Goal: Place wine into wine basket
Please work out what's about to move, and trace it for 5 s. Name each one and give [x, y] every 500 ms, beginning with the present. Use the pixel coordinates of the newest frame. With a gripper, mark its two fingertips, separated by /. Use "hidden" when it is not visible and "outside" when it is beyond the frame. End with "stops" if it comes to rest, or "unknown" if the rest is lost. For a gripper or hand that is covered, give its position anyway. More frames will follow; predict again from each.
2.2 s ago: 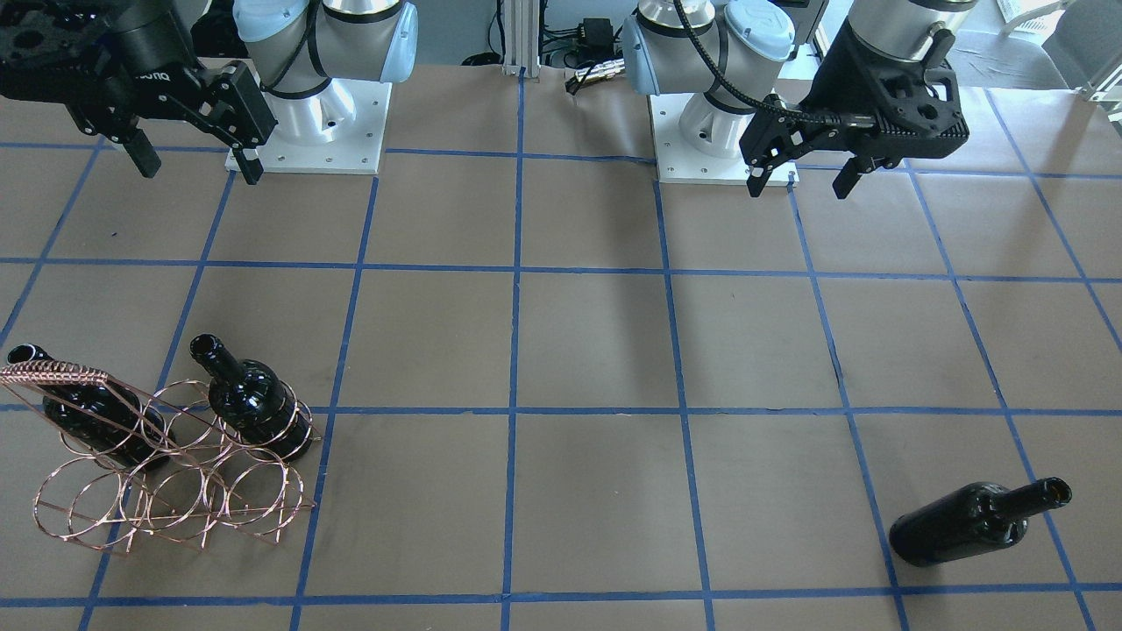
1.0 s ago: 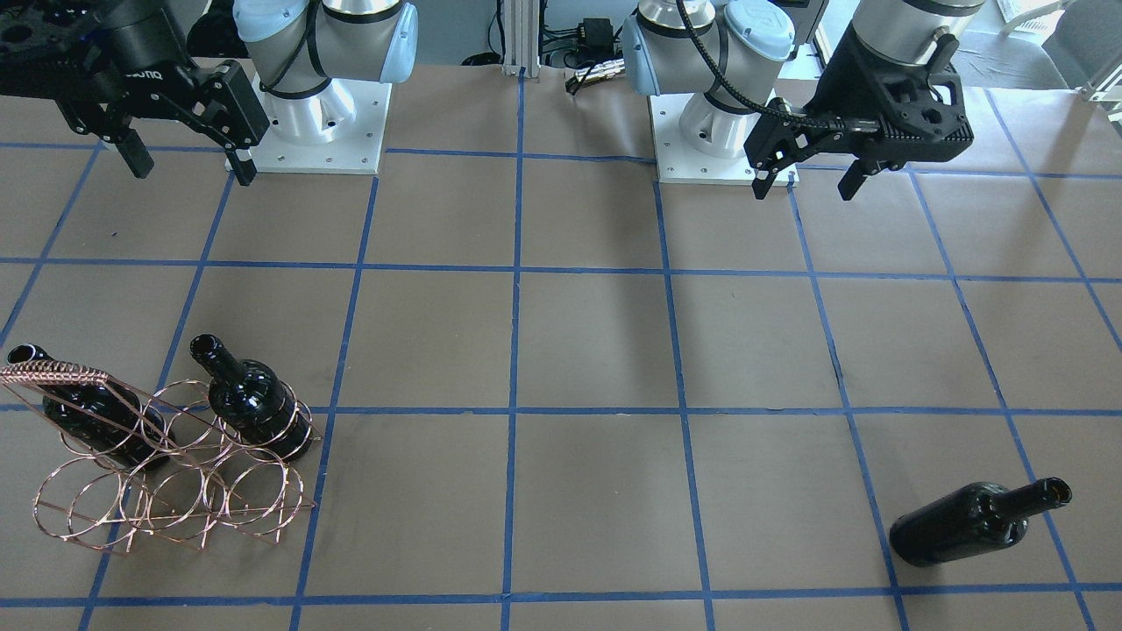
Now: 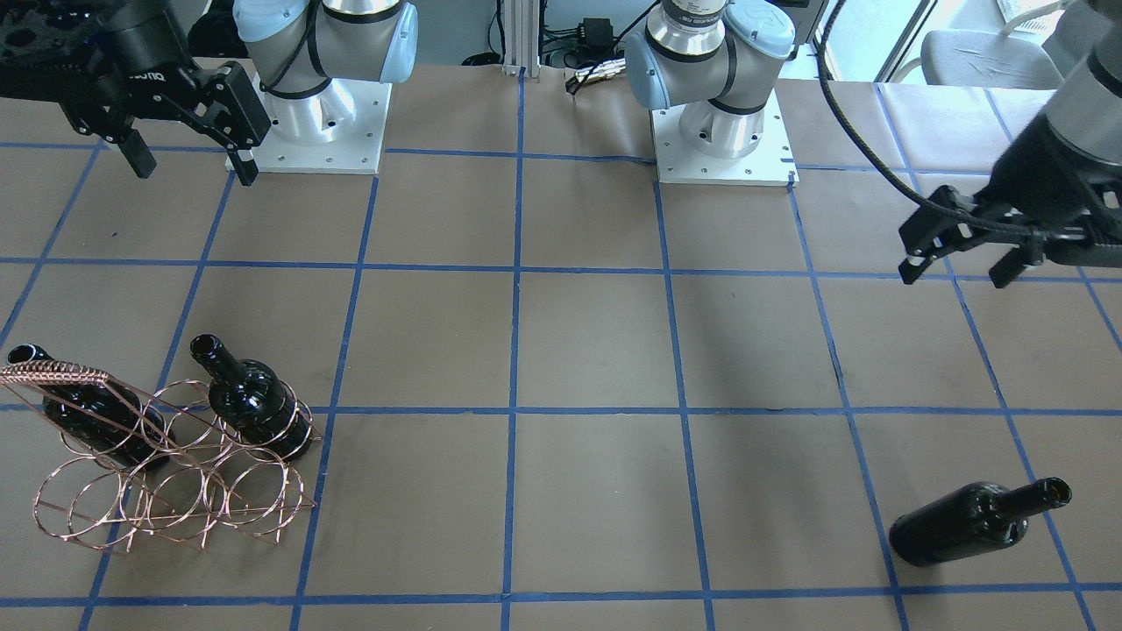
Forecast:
dark wine bottle: [971, 522] [971, 522] [971, 522] [971, 522] [971, 522] [971, 522] [968, 519] [963, 513] [882, 482] [763, 432] [629, 371]
robot's left gripper: [993, 275]/[904, 273] [1082, 388]/[993, 387] [1094, 474]/[1008, 473] [1089, 494]/[1005, 494] [1076, 499]/[995, 497] [1050, 495]/[997, 493] [1026, 485]/[998, 484] [1025, 479]/[996, 478] [941, 447]/[911, 449] [802, 387]/[773, 390] [661, 317]/[633, 319]

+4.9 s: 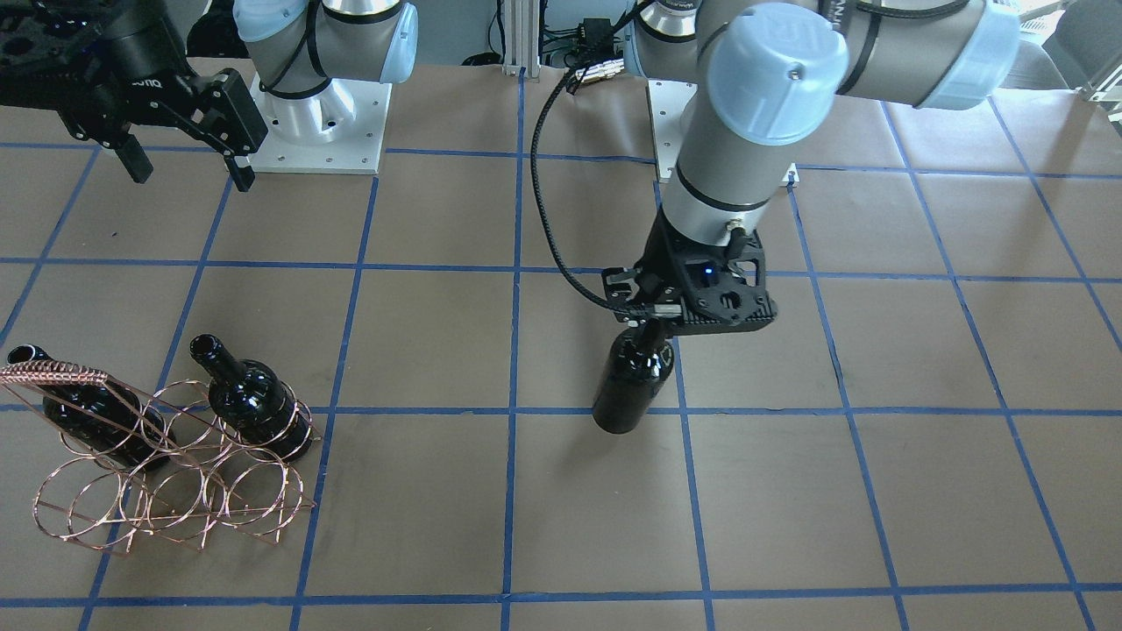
dark wine bottle: [635, 373] [590, 352] [561, 339] [560, 341] [557, 342] stops
robot's left gripper: [675, 325]/[647, 327] [605, 290]/[579, 290] [592, 289]/[566, 289] [591, 290]/[566, 290] [590, 295]/[565, 296] [605, 289]/[550, 289] [651, 273]/[568, 276] [793, 292]/[709, 303] [939, 284]/[851, 293] [957, 281]/[871, 287] [954, 278]/[869, 283]
robot's right gripper: [256, 185]/[169, 176] [256, 185]/[169, 176] [256, 185]/[169, 175] [257, 184]/[169, 175] [256, 184]/[169, 175] [256, 183]/[168, 174] [267, 182]/[181, 172] [378, 186]/[296, 172] [545, 229]/[464, 218] [583, 273]/[508, 263] [582, 283]/[510, 273]

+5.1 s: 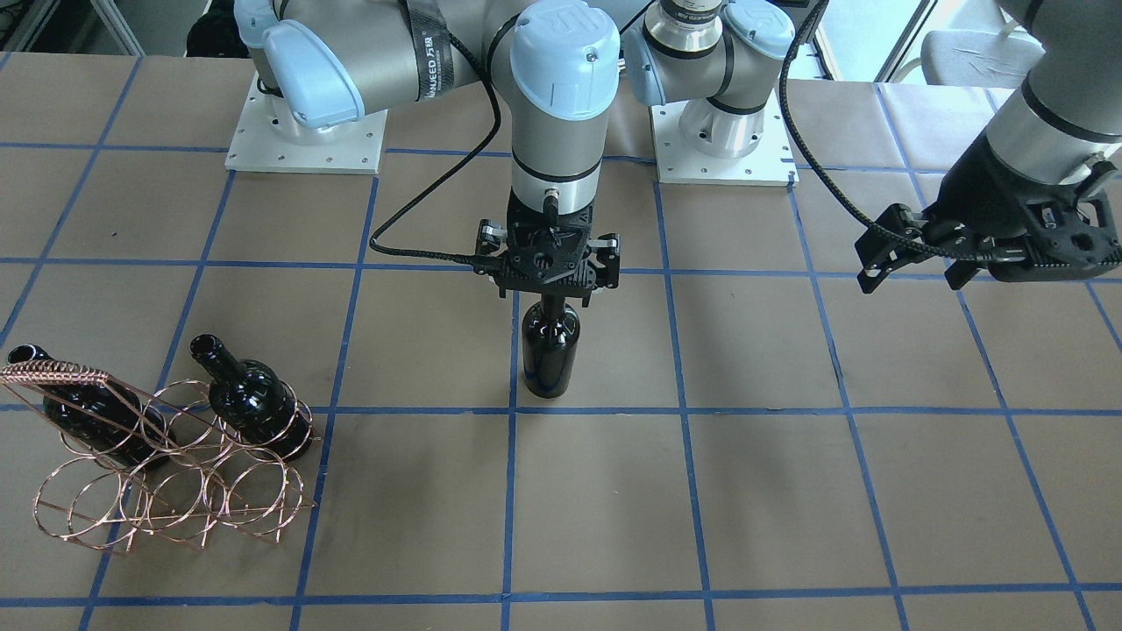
dark wine bottle: [550, 342] [550, 342] [550, 342] [503, 316] [414, 266] [310, 247] [196, 247] [99, 252] [107, 291] [116, 329] [124, 364]
robot's left gripper: [953, 278]/[868, 282] [950, 275]/[866, 280] [945, 270]/[862, 275] [943, 267]/[861, 272] [939, 267]/[856, 272] [872, 238]/[786, 245] [812, 218]/[726, 222] stops
robot's right gripper: [583, 285]/[511, 276] [582, 291]/[518, 283] [577, 289]/[535, 284] [567, 285]/[541, 282] [461, 227]/[432, 224] [297, 133]/[264, 129] [168, 127]/[134, 123] [88, 183]/[53, 179] [92, 243]/[58, 244] [106, 274]/[72, 277] [108, 296]/[75, 299]

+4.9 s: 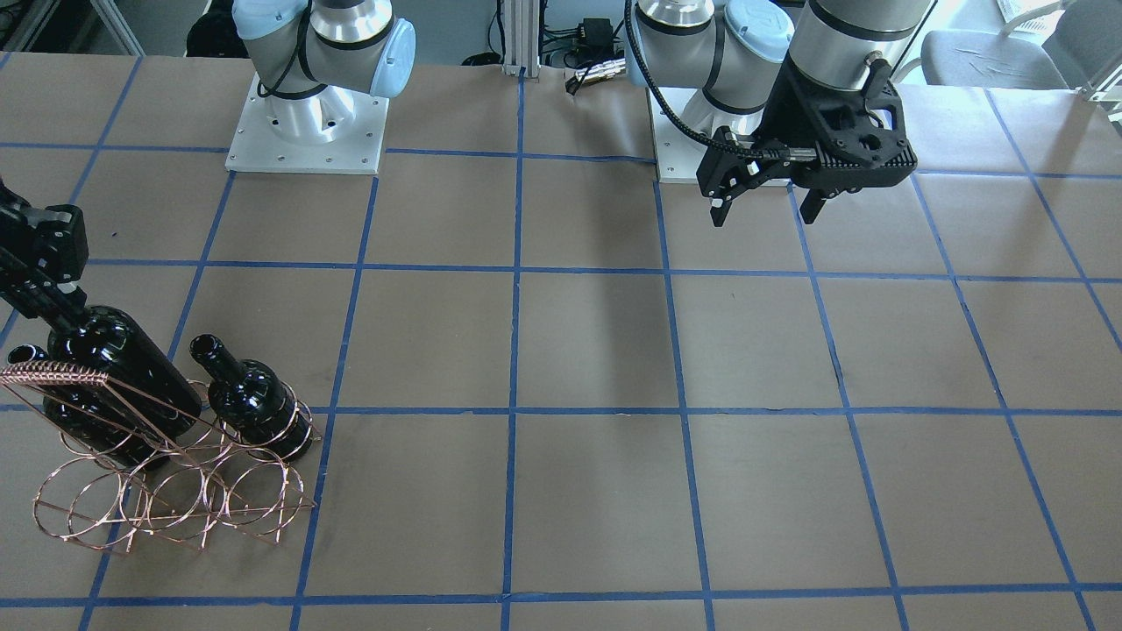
dark wine bottle: [123, 363] [132, 374] [142, 385] [152, 394] [160, 402] [168, 410] stops
robot's right gripper: [107, 295]/[74, 298] [122, 306]/[90, 309] [127, 324]/[96, 327] [144, 330]/[115, 333] [159, 342]/[130, 344] [165, 359]/[135, 361] [154, 352]/[77, 354] [193, 271]/[99, 264] [280, 216]/[187, 207] [294, 208]/[201, 204] [303, 205]/[211, 204]

